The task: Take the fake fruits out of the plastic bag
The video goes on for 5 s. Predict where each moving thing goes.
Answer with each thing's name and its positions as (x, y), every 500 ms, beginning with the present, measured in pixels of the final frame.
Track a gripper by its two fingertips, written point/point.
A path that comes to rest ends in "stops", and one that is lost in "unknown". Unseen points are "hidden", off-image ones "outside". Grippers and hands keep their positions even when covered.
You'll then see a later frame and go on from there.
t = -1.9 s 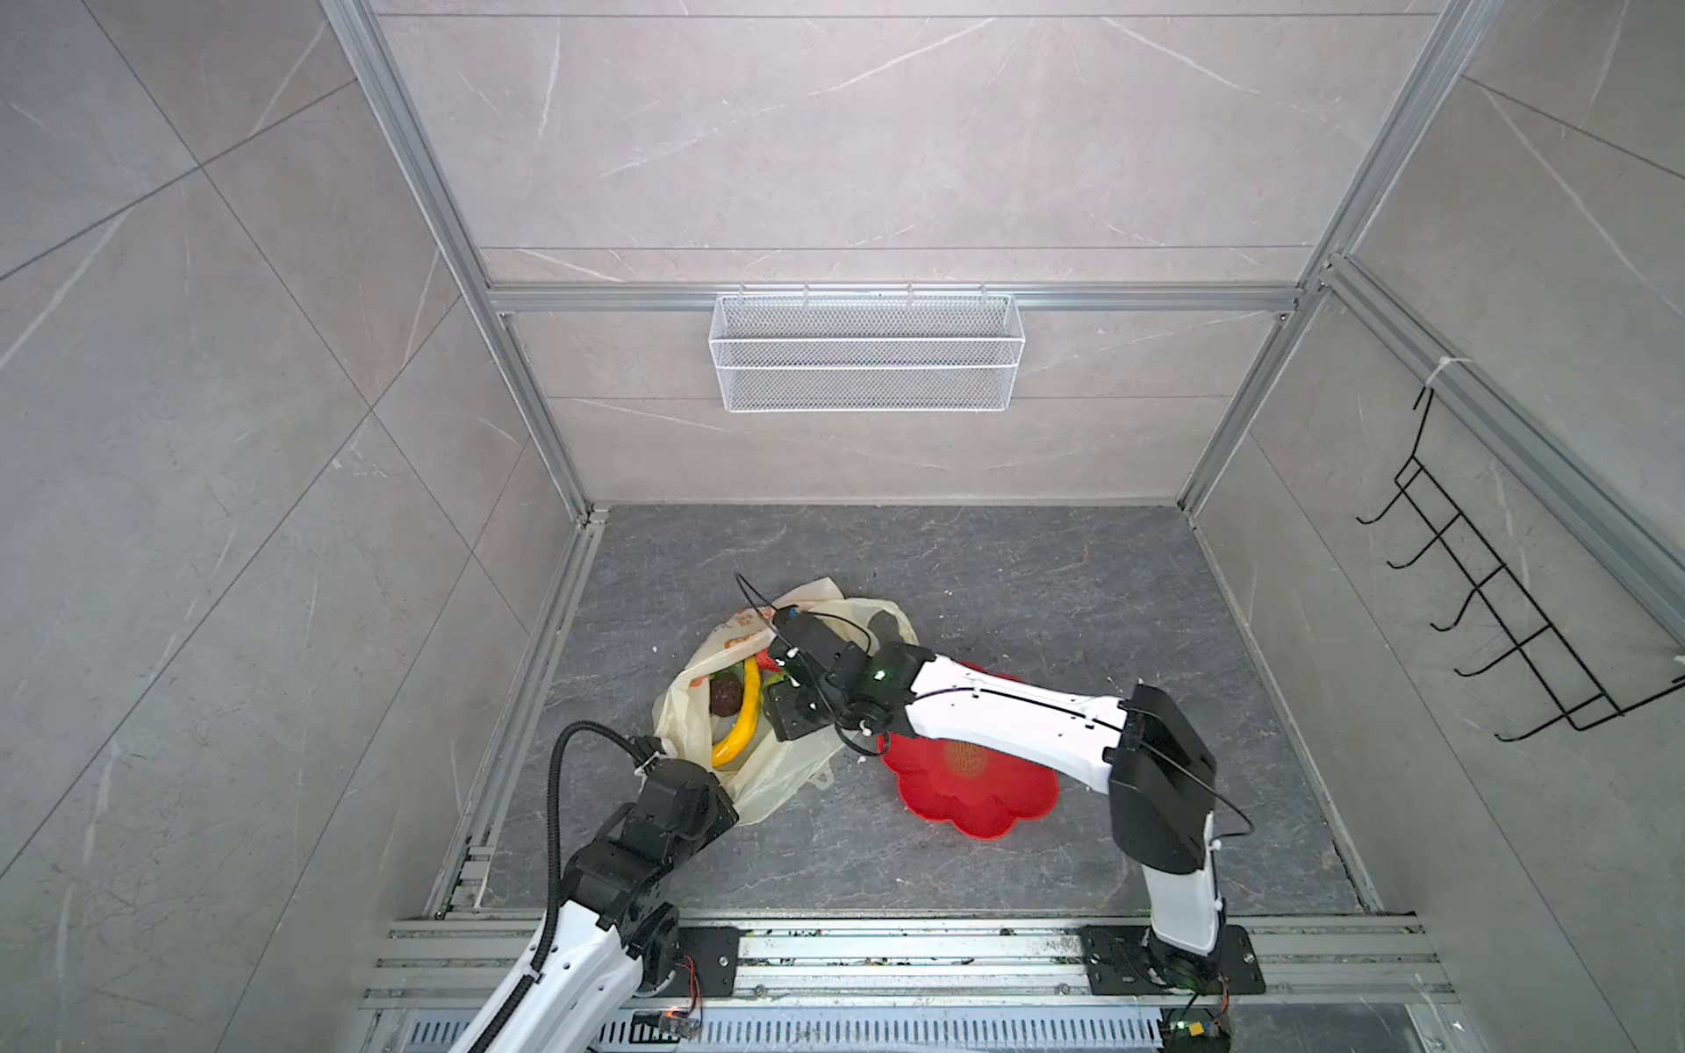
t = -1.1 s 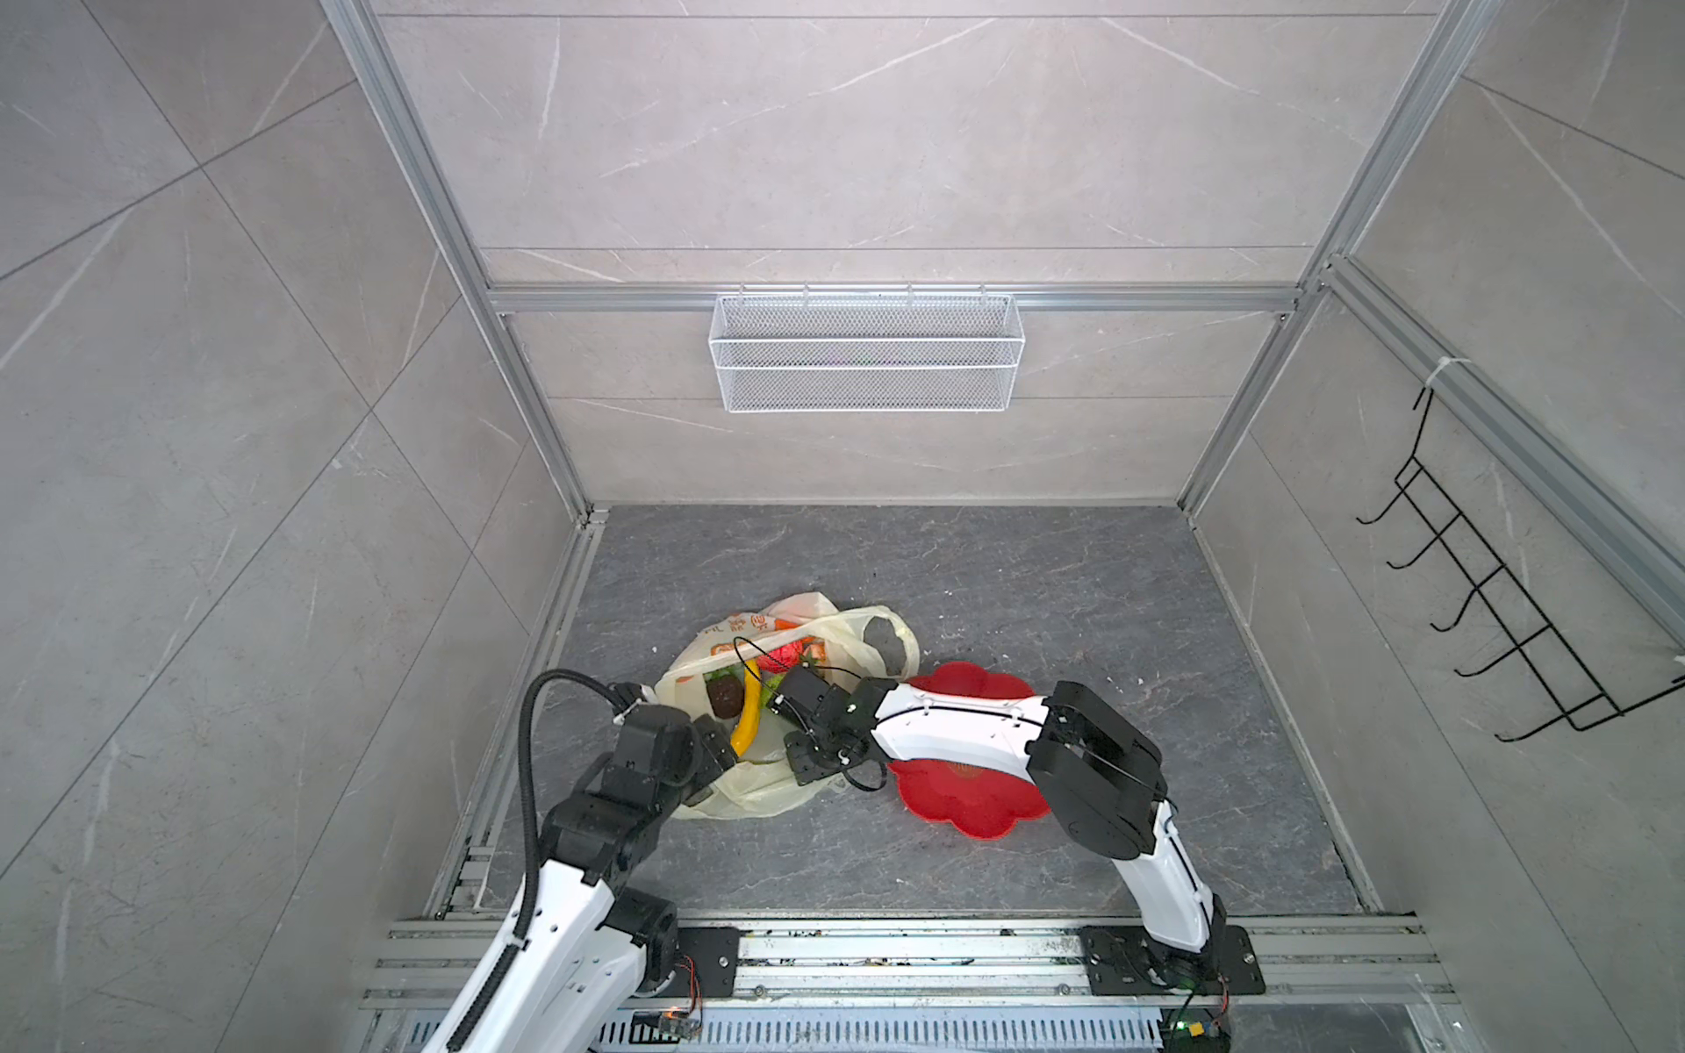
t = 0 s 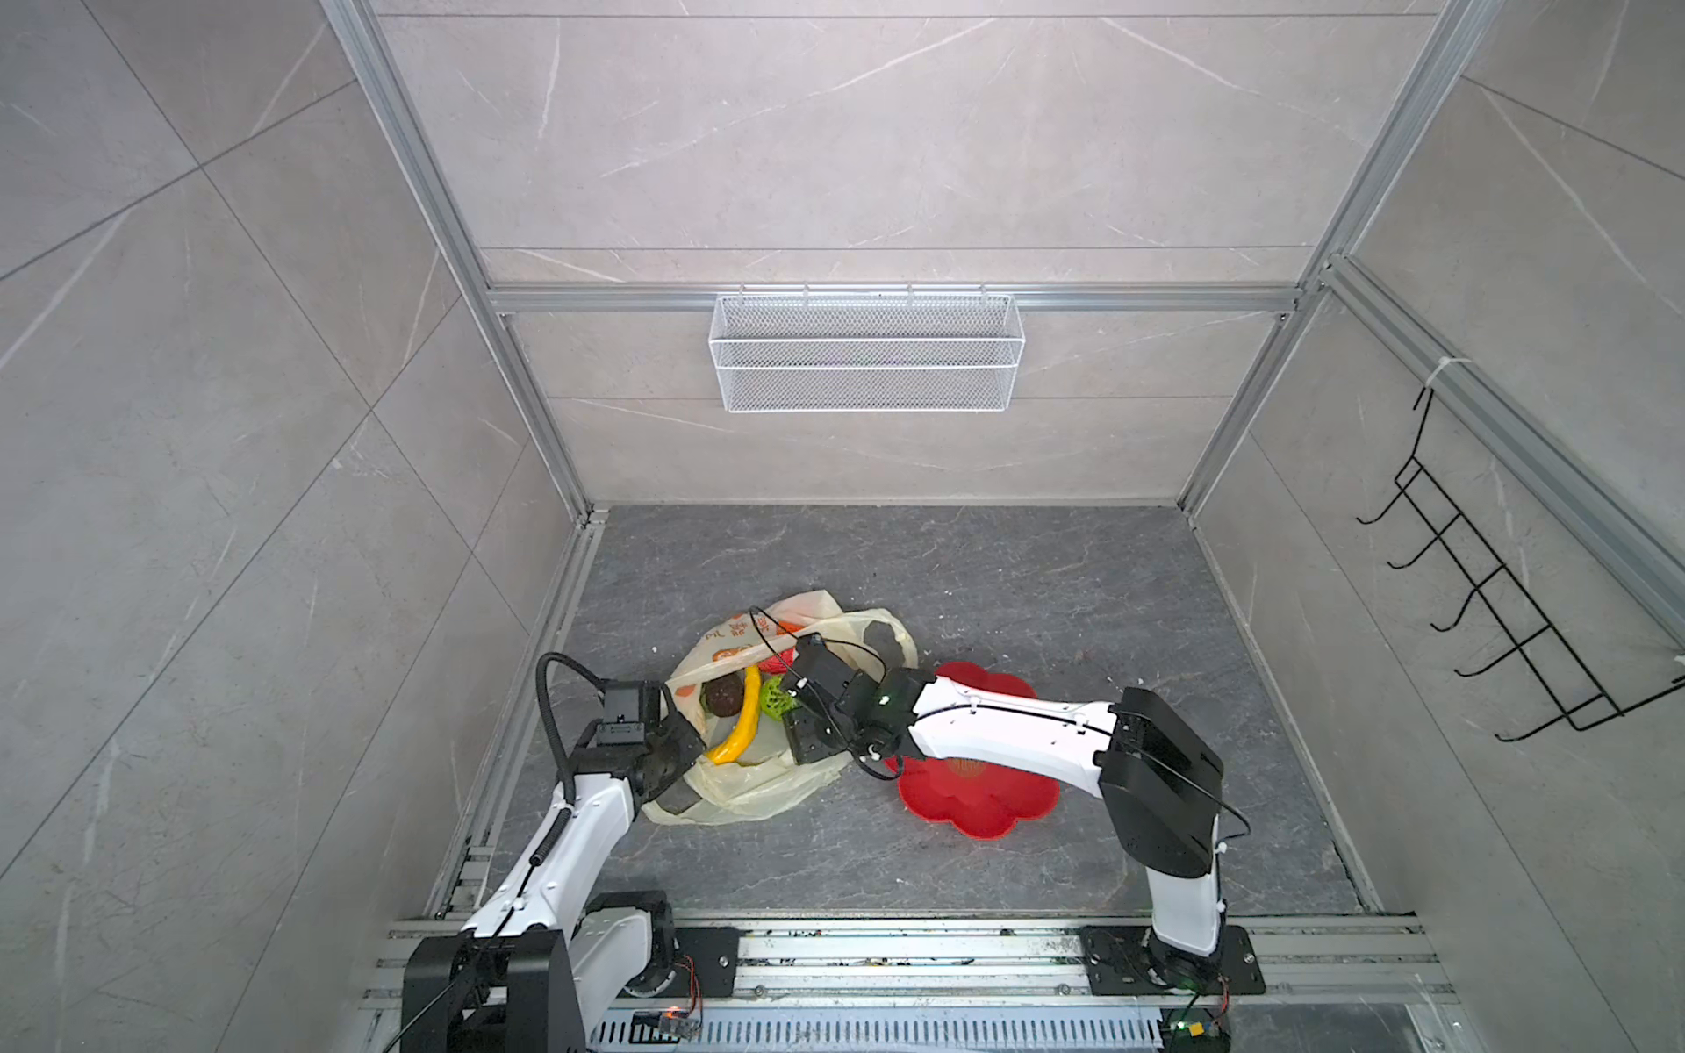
bumpy green fruit: (779, 695) hidden hidden hidden hidden hidden hidden (971, 731) stops
right gripper: (792, 740)/(787, 700) (756, 713)/(761, 679) (761, 719)/(766, 682) (761, 714)/(766, 682) (781, 722)/(787, 691) (891, 727)/(904, 701) (951, 731)/(972, 711) (948, 734)/(979, 719) (941, 730)/(975, 714) (933, 723)/(968, 707) (814, 712)/(814, 680)

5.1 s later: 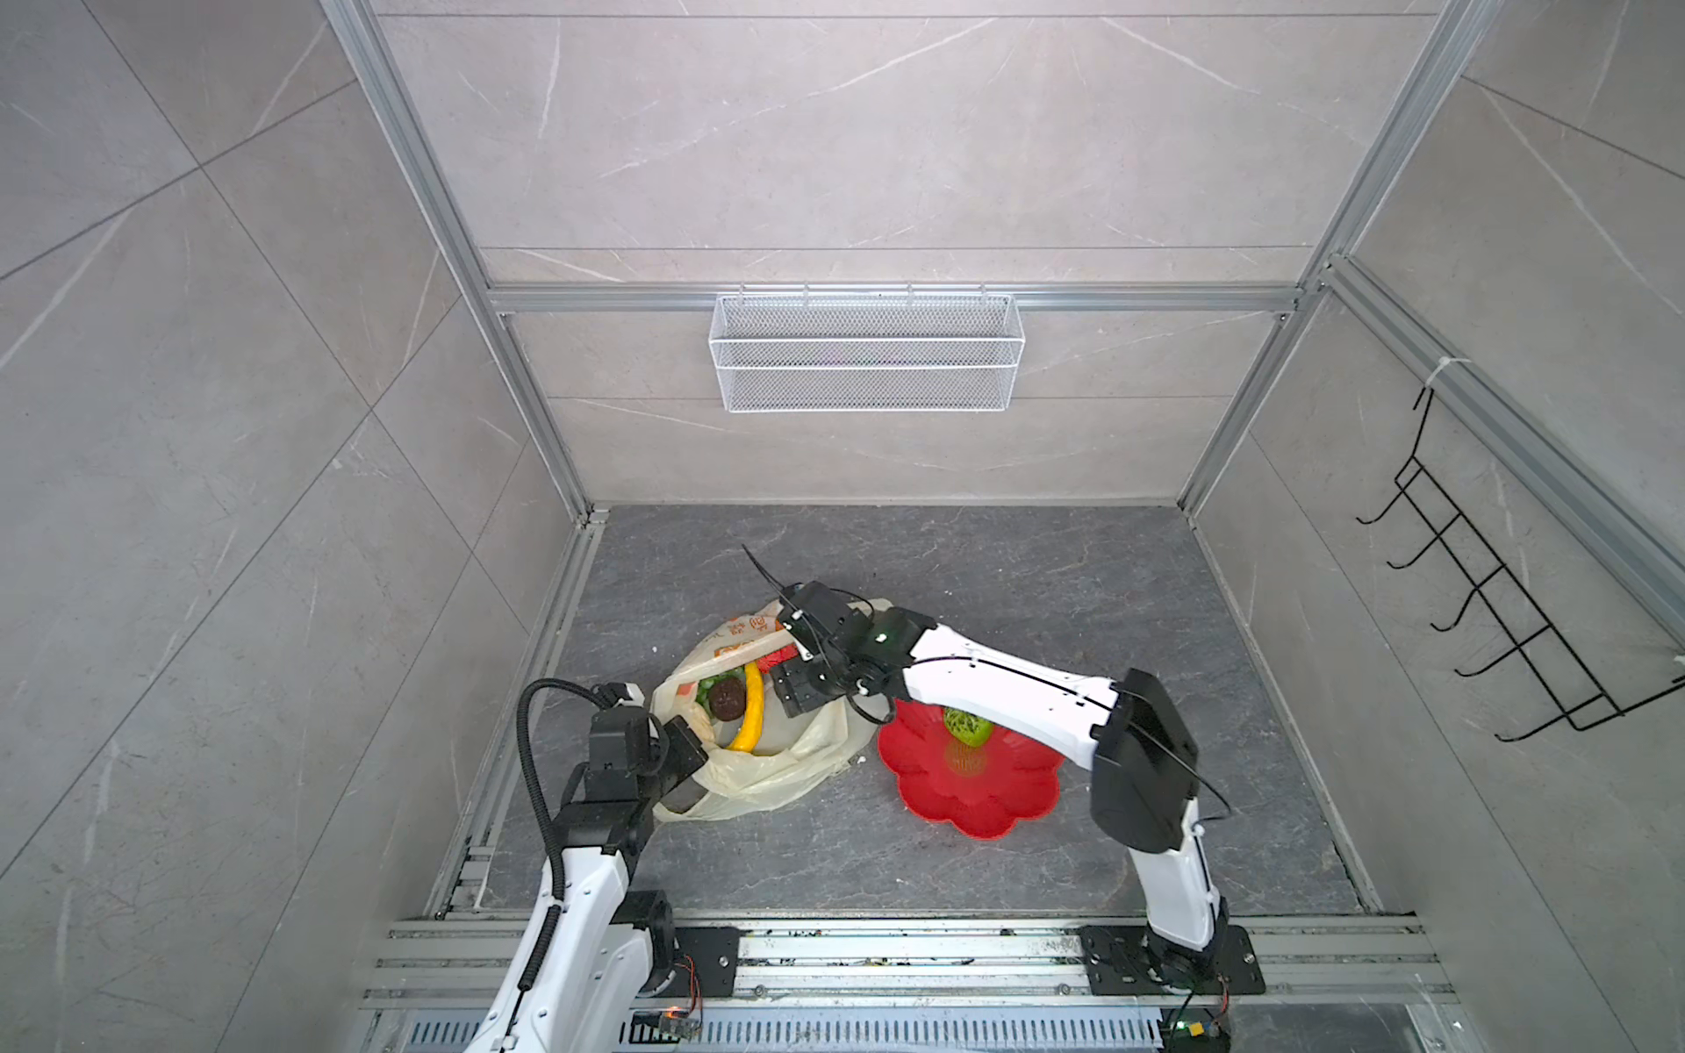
red fruit: (782, 658) hidden hidden (791, 673) (793, 679) (795, 684) (873, 703) (951, 722) (983, 730) stops
right gripper: (785, 711)/(777, 674) (761, 692)/(782, 669) (766, 687)/(791, 663) (770, 689)/(799, 666) (772, 693)/(802, 673) (774, 698)/(806, 679) (863, 717)/(878, 691) (952, 737)/(951, 703) (990, 746)/(981, 709) stops

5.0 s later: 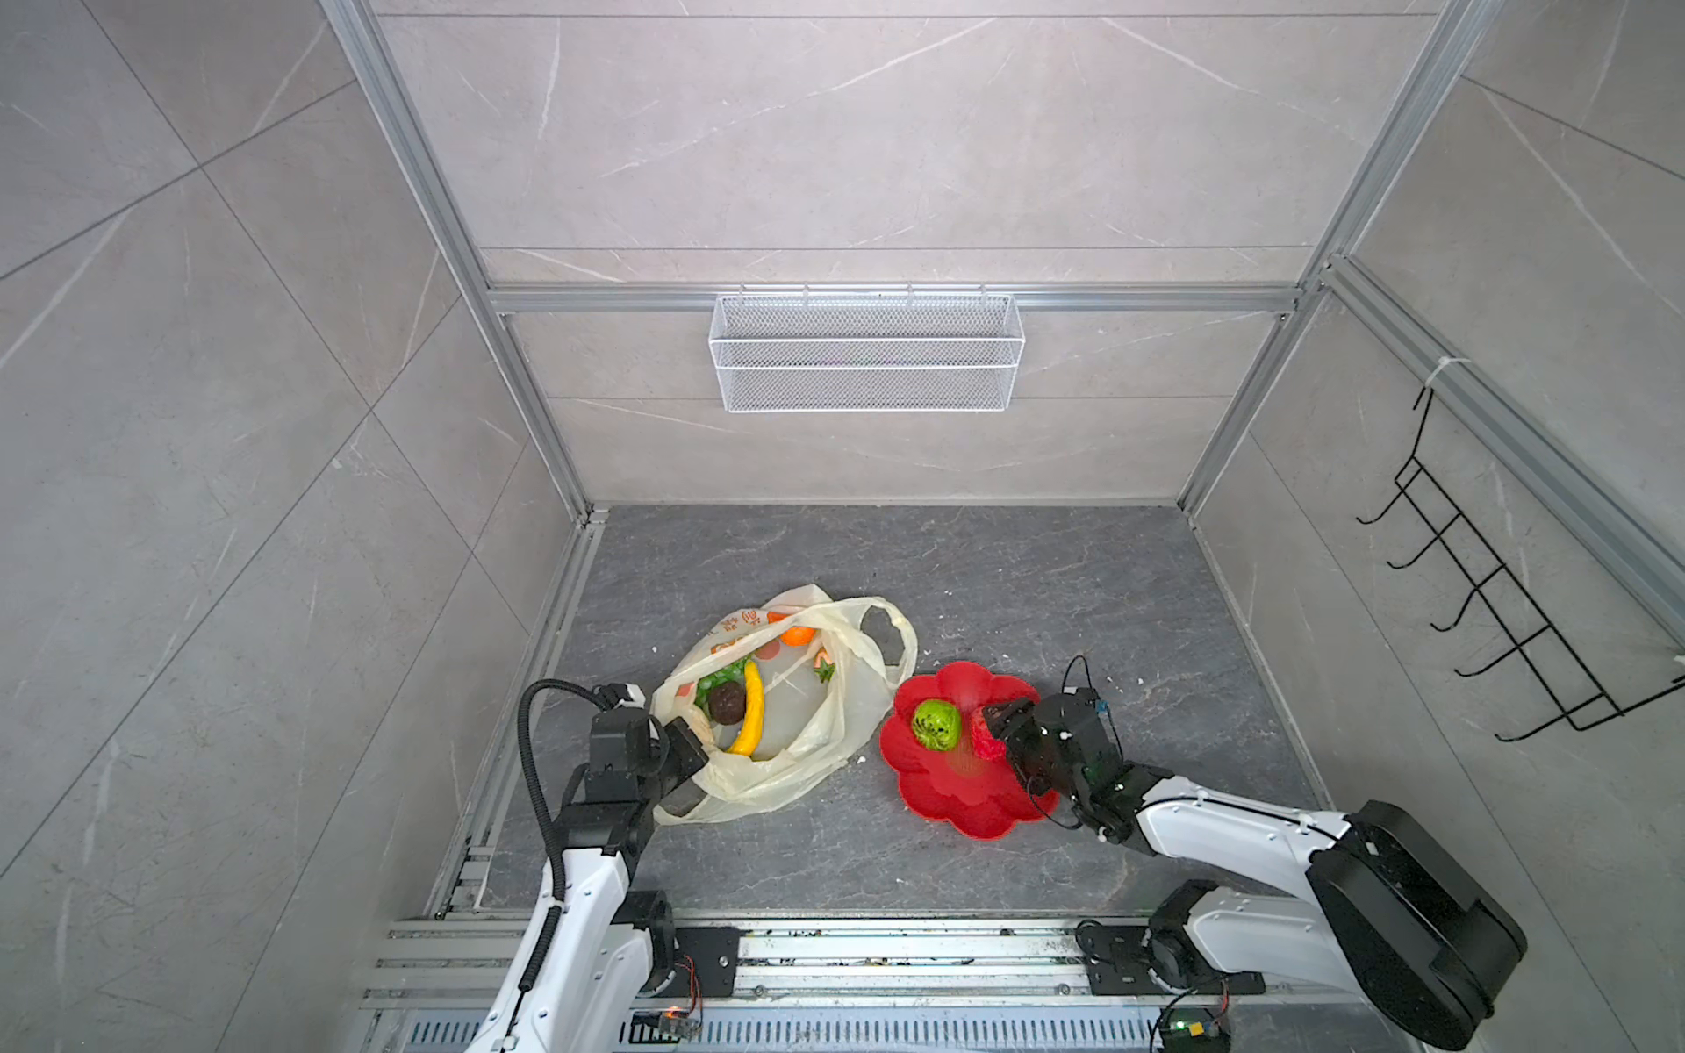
orange fruit: (792, 629) (792, 629) (792, 629) (792, 629) hidden hidden hidden hidden hidden hidden (843, 688)
right gripper: (998, 750)/(987, 711) (1008, 753)/(990, 706) (1021, 745)/(1008, 706) (850, 700)/(842, 663) (772, 704)/(768, 667) (765, 671)/(769, 639) (762, 648)/(765, 617) (770, 654)/(775, 622) (786, 672)/(792, 638) (803, 691)/(810, 653) (842, 714)/(853, 675)

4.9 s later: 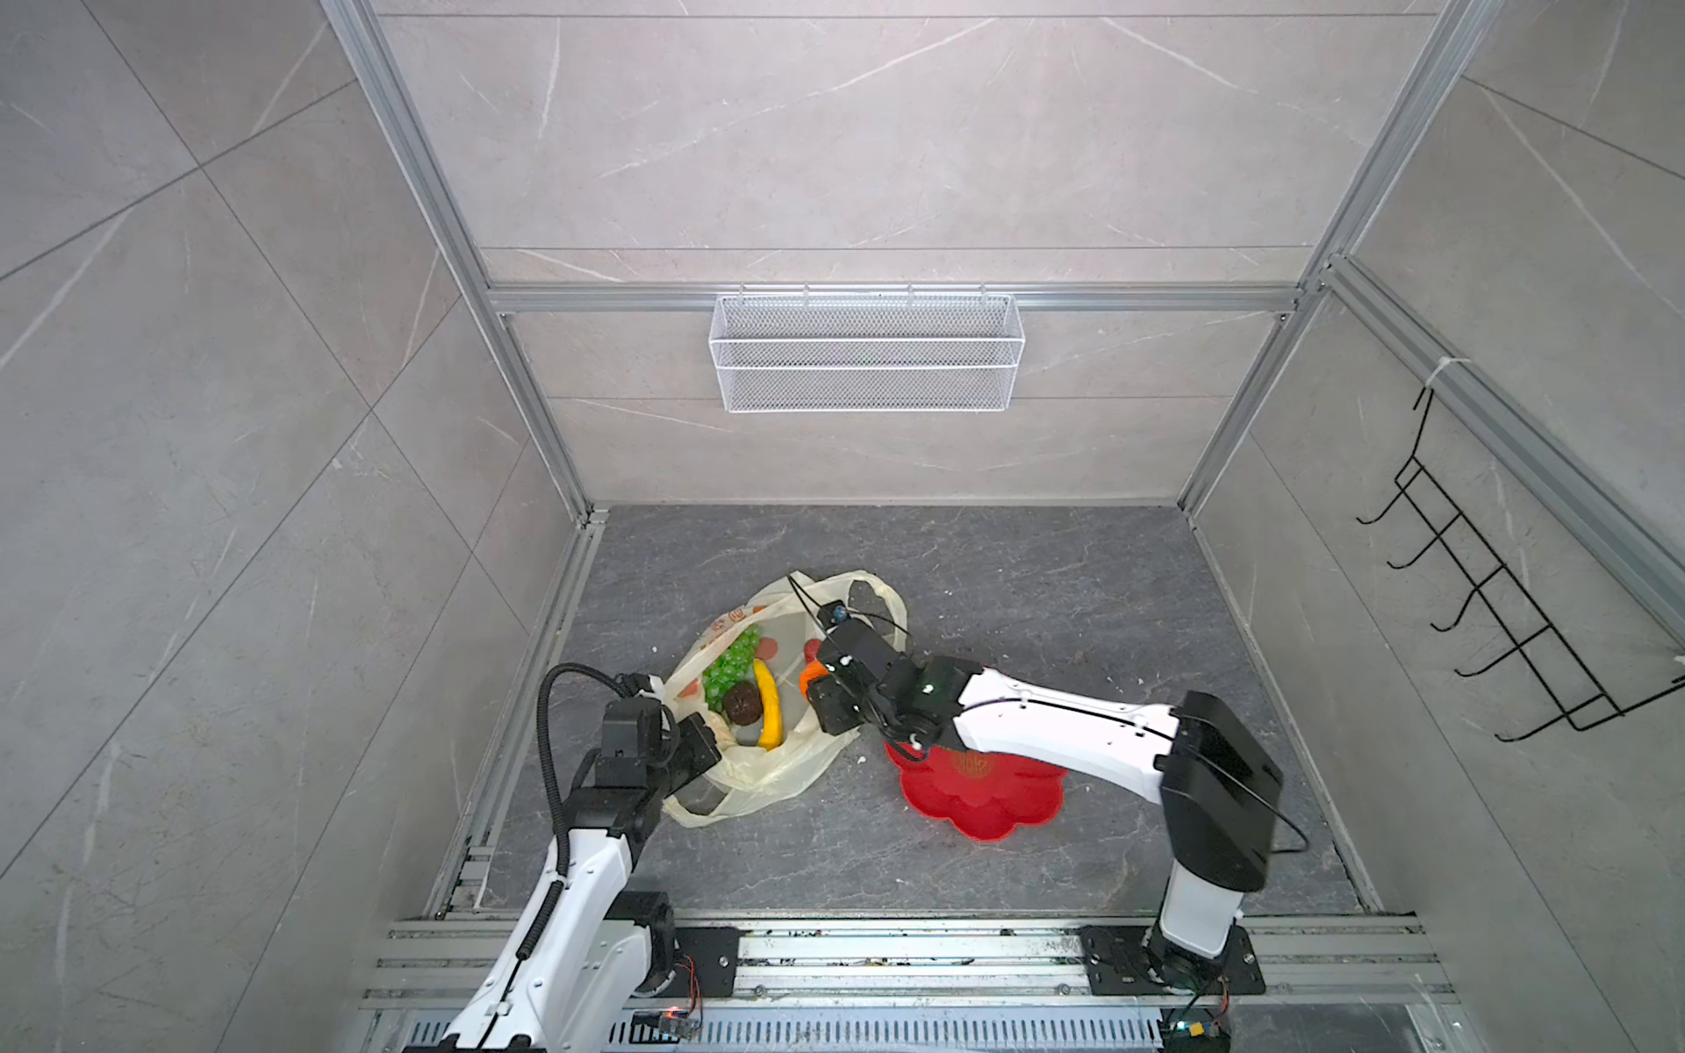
orange fruit: (816, 679) (898, 706) hidden hidden hidden hidden hidden (1011, 758) hidden hidden hidden
right gripper: (816, 706)/(824, 666) (914, 750)/(925, 712) (962, 797)/(959, 760) (974, 789)/(965, 750) (980, 783)/(972, 741) (975, 779)/(972, 739) (939, 767)/(937, 728) (774, 721)/(766, 682) (732, 723)/(724, 684) stops

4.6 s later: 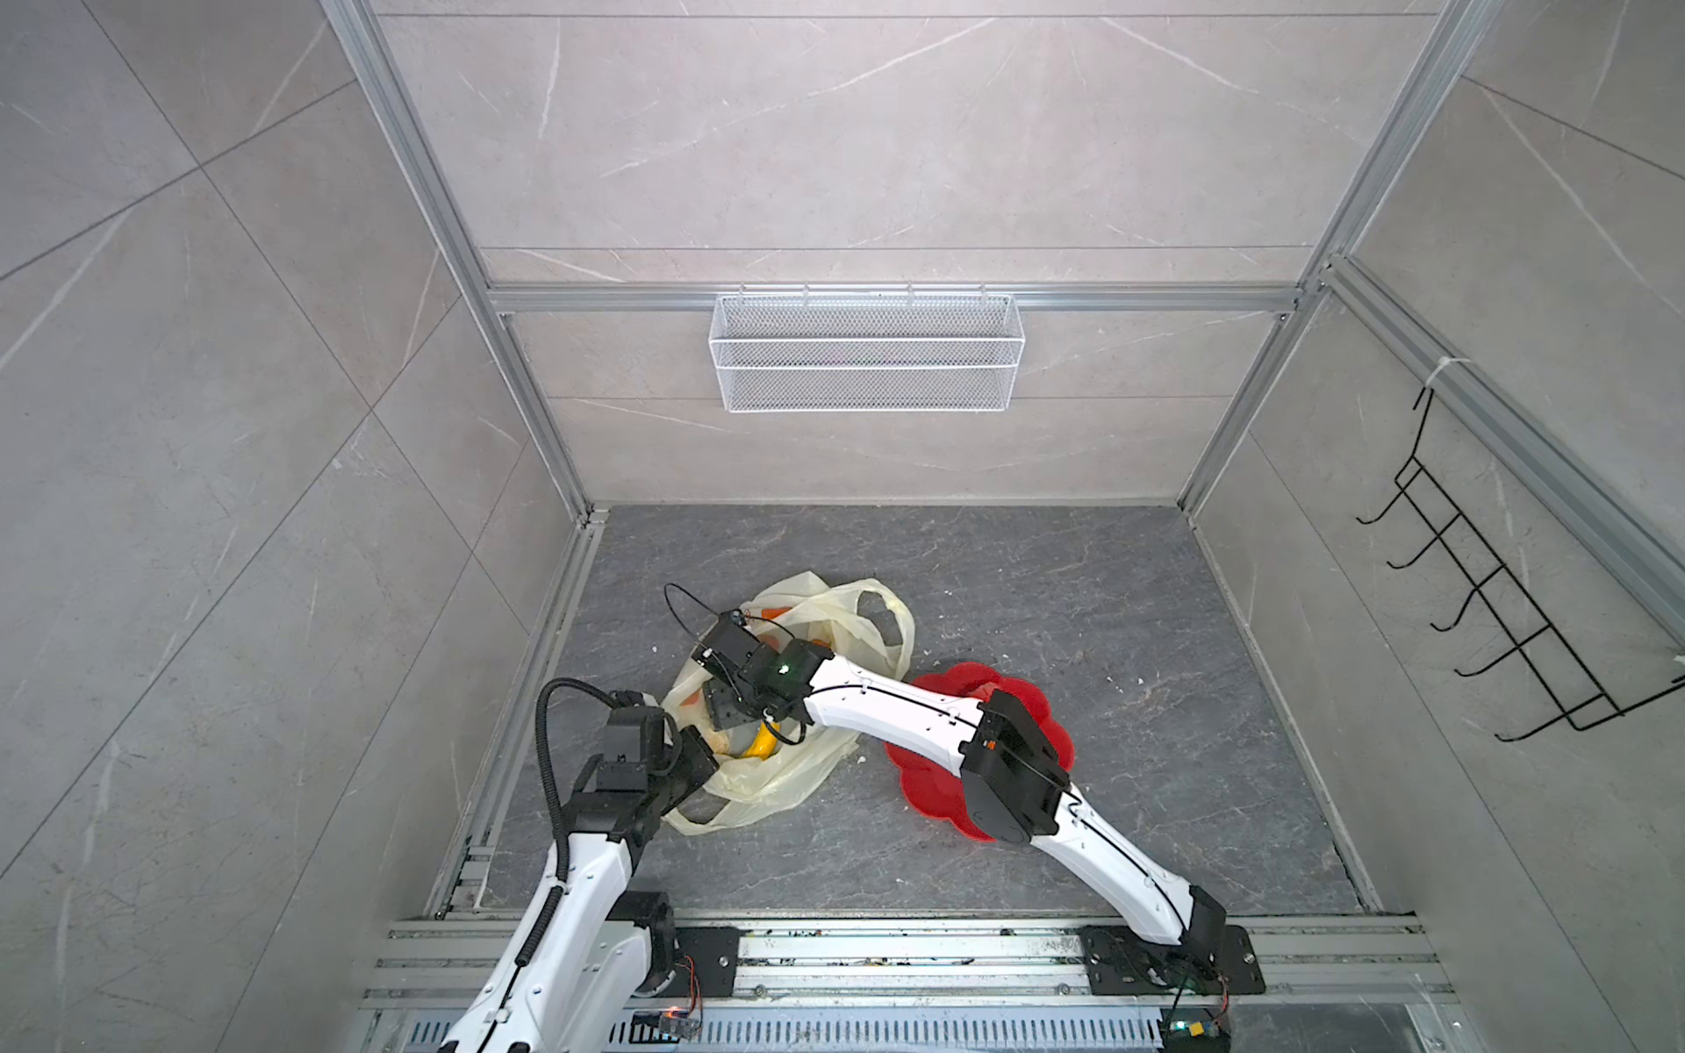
right gripper: (716, 727)/(708, 687) (722, 730)/(714, 691) (728, 734)/(720, 694) (745, 721)/(742, 684) (745, 723)/(743, 686) (745, 725)/(744, 689) (741, 729)/(741, 691) (731, 734)/(730, 696) (721, 740)/(719, 700) (791, 750)/(793, 713) (860, 761)/(866, 725)

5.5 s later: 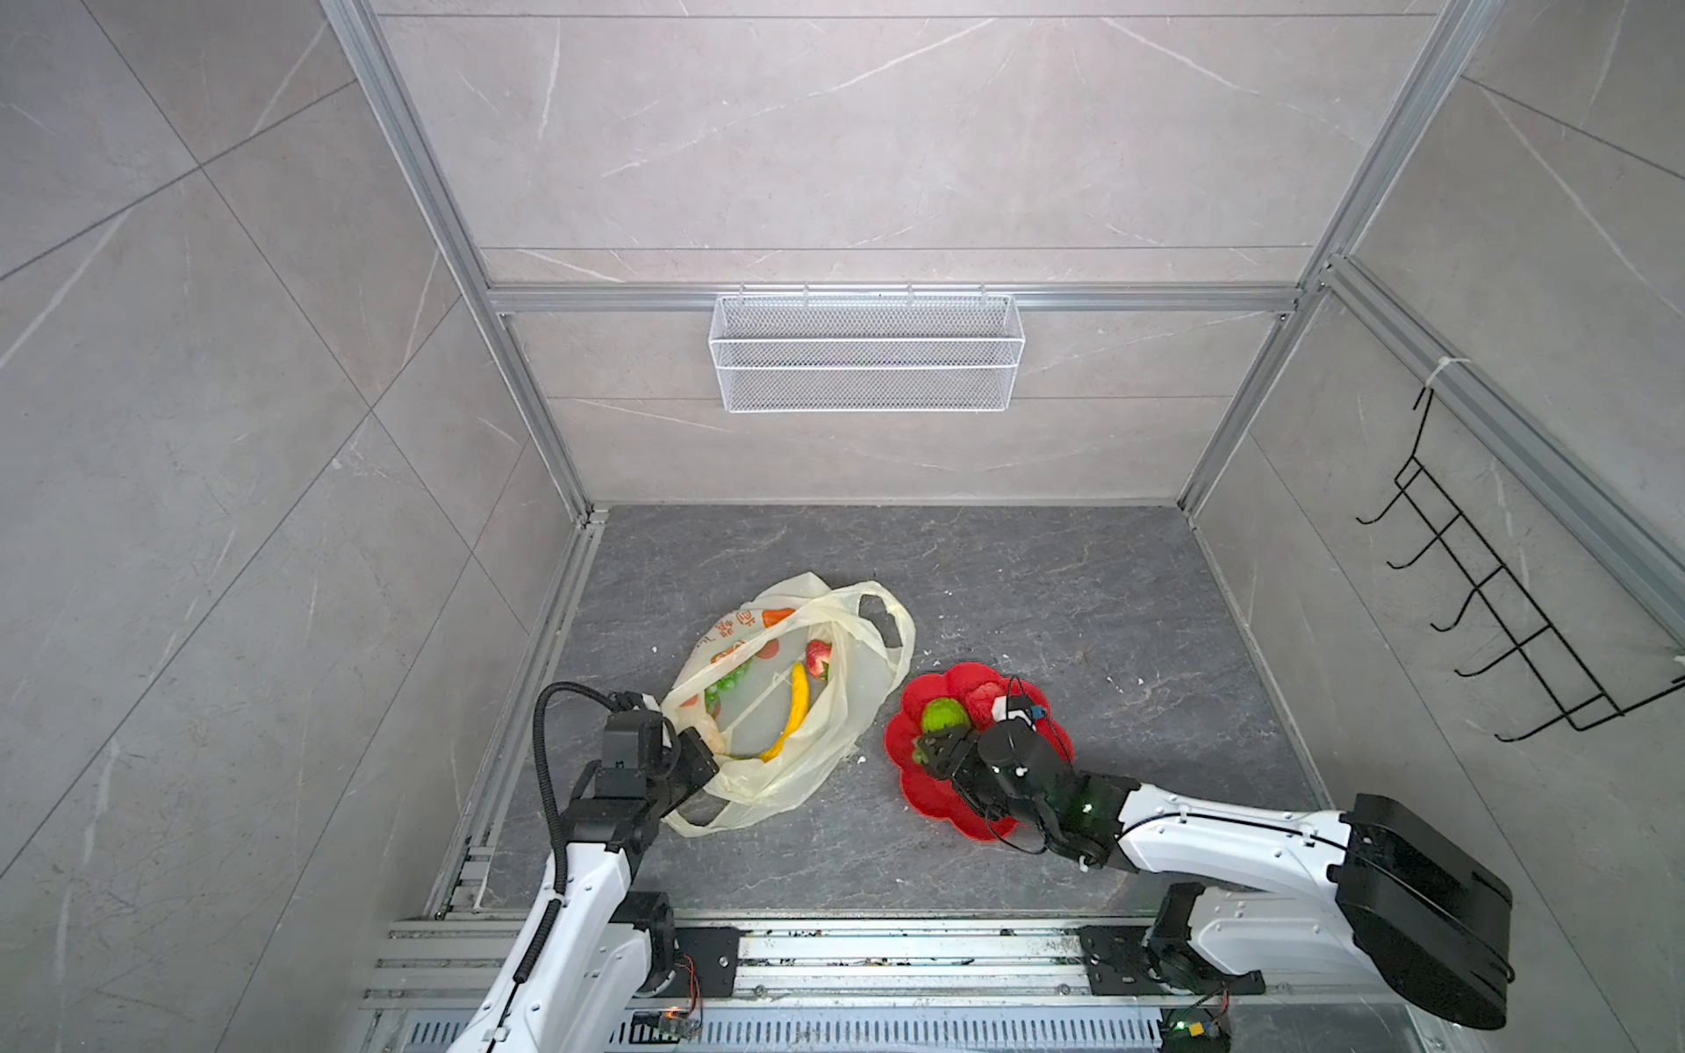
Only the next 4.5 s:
yellow banana: (792, 713) (792, 713) (792, 713) (792, 713) (792, 713) hidden hidden hidden (745, 763) (742, 763)
green grapes: (727, 684) (727, 684) (727, 684) (727, 684) (727, 684) (723, 689) (719, 695) (716, 700) hidden (763, 679)
right gripper: (929, 771)/(940, 737) (924, 771)/(935, 737) (924, 771)/(935, 737) (927, 774)/(935, 734) (927, 774)/(939, 730) (857, 773)/(863, 732) (770, 772)/(767, 735) (696, 768)/(685, 734) (677, 756)/(664, 724) (677, 756)/(666, 724)

